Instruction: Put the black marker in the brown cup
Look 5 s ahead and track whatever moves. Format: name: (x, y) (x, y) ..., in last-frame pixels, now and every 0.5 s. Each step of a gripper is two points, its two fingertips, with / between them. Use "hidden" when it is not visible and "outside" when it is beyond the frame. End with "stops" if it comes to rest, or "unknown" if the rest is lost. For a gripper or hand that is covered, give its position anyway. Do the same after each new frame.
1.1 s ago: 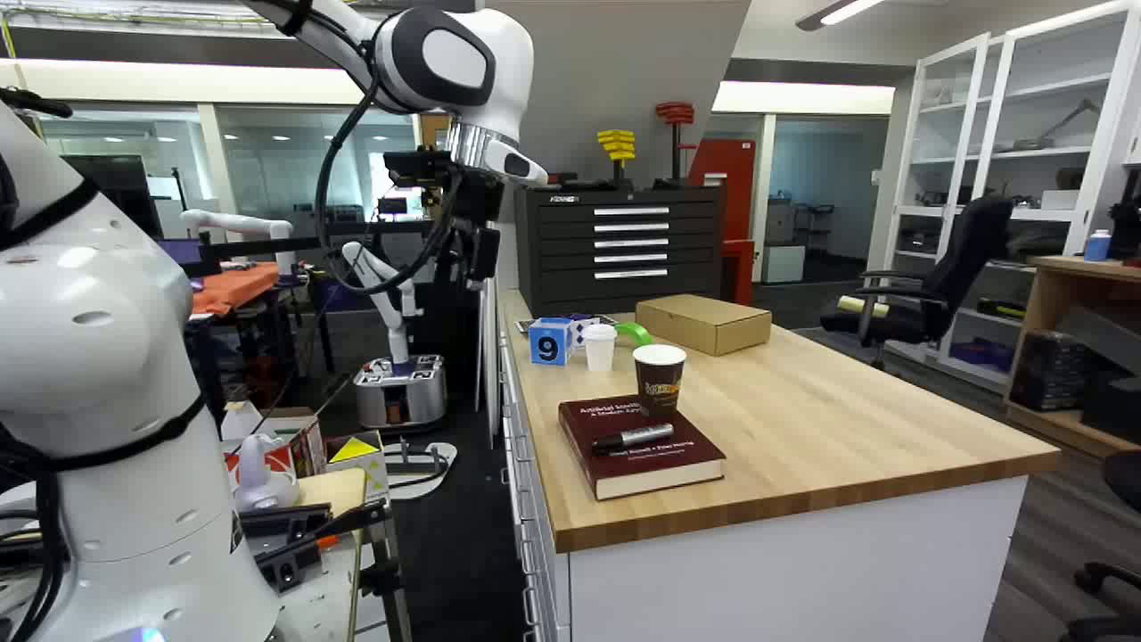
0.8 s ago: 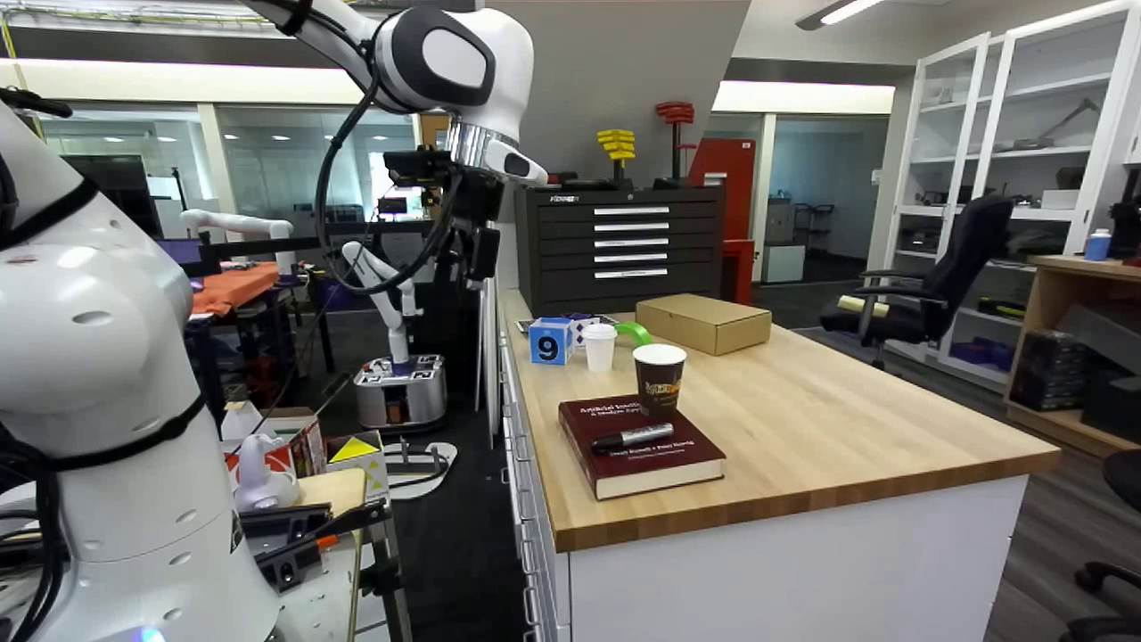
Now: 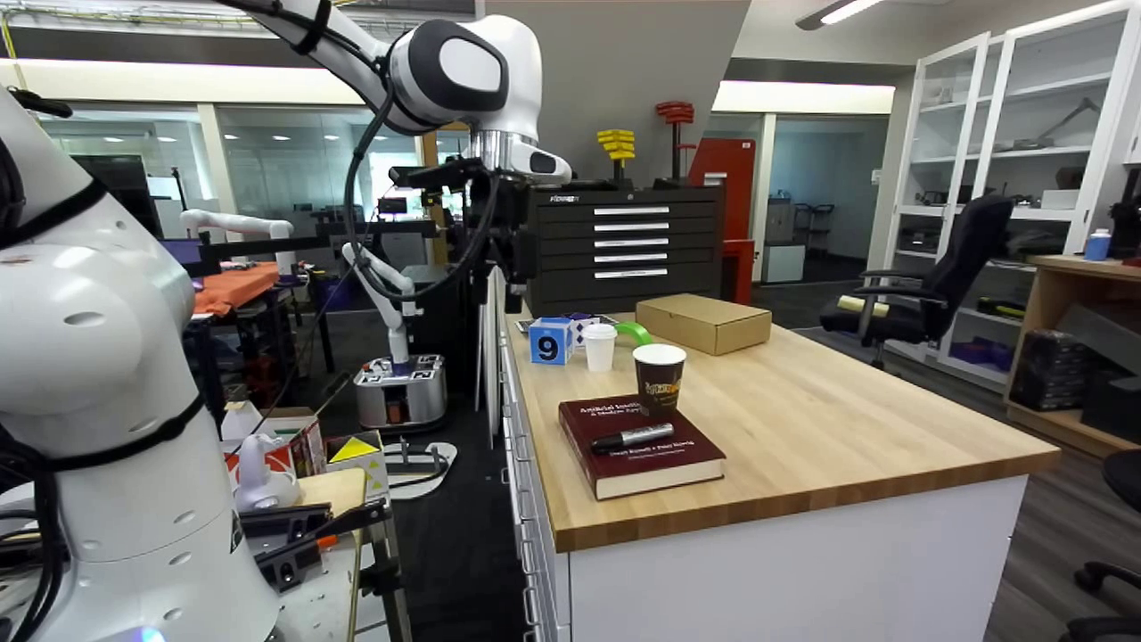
black marker: (633, 439) (633, 439) (633, 439) (633, 439) (633, 439) (633, 439) (633, 439) (633, 439) (635, 439) (636, 413) (638, 384)
gripper: (513, 312)/(482, 304) (575, 337)/(542, 328) (590, 363)/(561, 350) (595, 377)/(567, 361) (596, 382)/(570, 366) (613, 413)/(584, 394) (627, 440)/(598, 418) (627, 457)/(605, 438) (626, 449)/(617, 442) (631, 436)/(624, 429) (636, 395)/(627, 389)

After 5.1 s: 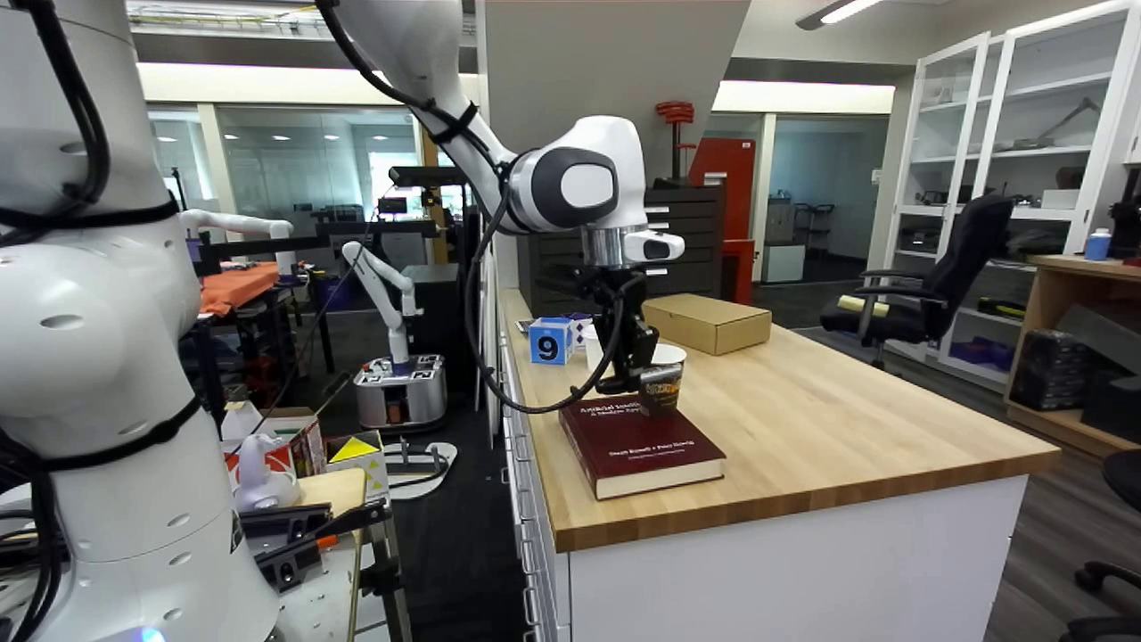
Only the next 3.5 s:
black marker: (638, 380) (621, 341) (611, 323) (621, 326) (633, 329) (643, 335) (655, 348) (669, 364)
gripper: (634, 390)/(625, 385) (620, 347)/(609, 345) (612, 328)/(599, 328) (626, 330)/(611, 332) (640, 332)/(626, 334) (649, 338)/(634, 342) (653, 323)/(629, 331) (663, 307)/(616, 324)

